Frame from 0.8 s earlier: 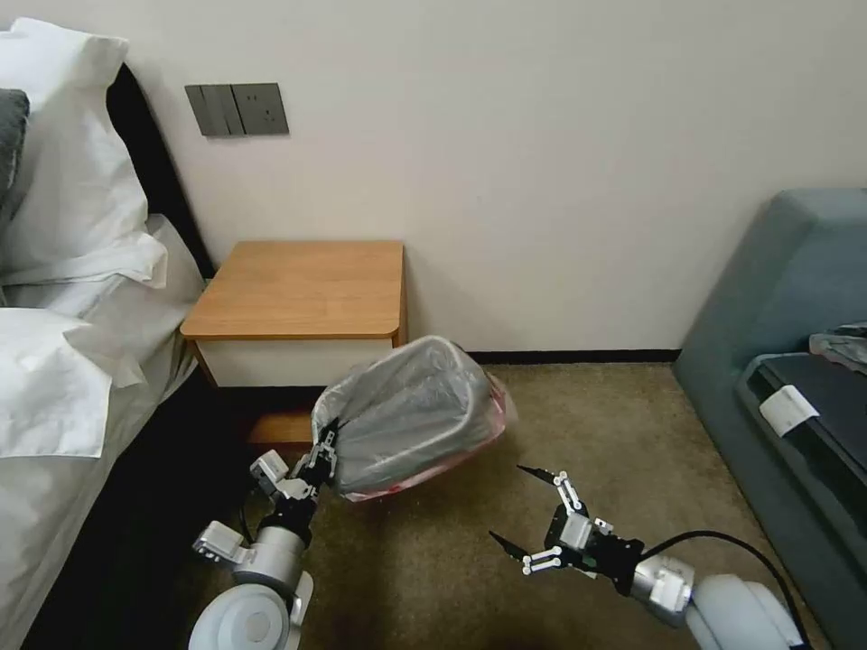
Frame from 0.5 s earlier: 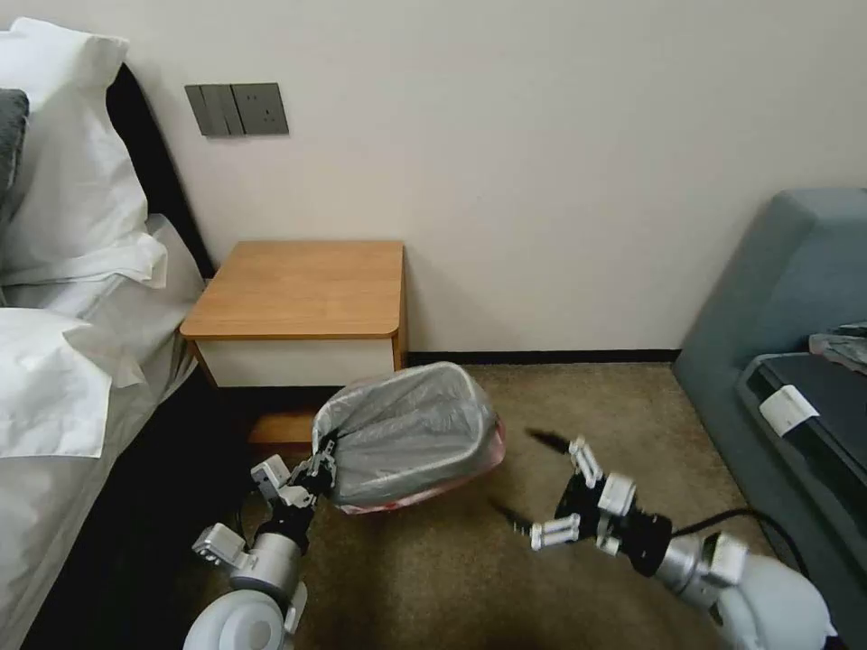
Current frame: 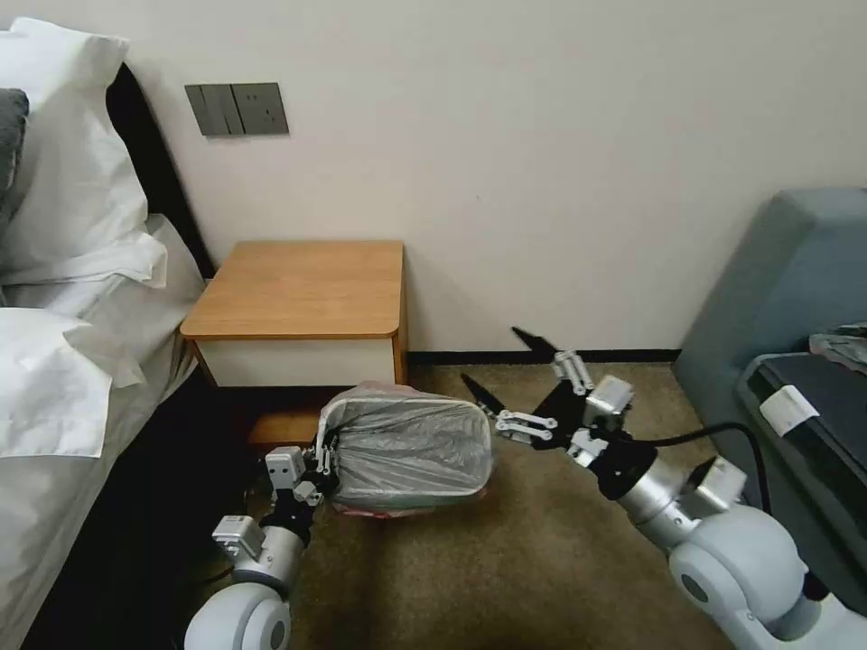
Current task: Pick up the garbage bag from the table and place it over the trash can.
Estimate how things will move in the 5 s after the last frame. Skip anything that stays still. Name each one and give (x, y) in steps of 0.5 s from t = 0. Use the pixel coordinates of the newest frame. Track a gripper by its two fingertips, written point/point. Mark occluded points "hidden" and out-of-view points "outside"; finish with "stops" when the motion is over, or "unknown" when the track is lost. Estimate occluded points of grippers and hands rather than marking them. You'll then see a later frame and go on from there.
gray plastic garbage bag: (405, 450) (425, 455) (426, 456) (427, 456) (435, 461) (428, 459) (430, 485) (432, 505) (436, 516) stops
rectangular trash can: (405, 451) (424, 456) (426, 457) (427, 457) (434, 462) (427, 460) (428, 486) (431, 508) (434, 521) stops
robot's left gripper: (334, 417)/(336, 417) (359, 419)/(362, 419) (372, 422)/(375, 422) (363, 420)/(365, 420) (371, 422)/(374, 422) (356, 422)/(358, 422) (355, 459)/(357, 458) (363, 489)/(365, 488) (357, 495)/(375, 490) (330, 501)/(377, 484) (294, 441)/(351, 434)
robot's right gripper: (507, 341)/(461, 386) (464, 413)/(453, 431) (450, 450)/(450, 450) (419, 457)/(419, 457) (401, 451)/(401, 452) (413, 441)/(413, 441) (474, 352)/(465, 359) (529, 348)/(492, 363) (533, 357)/(480, 380) (529, 357)/(476, 381) (566, 411)/(504, 422)

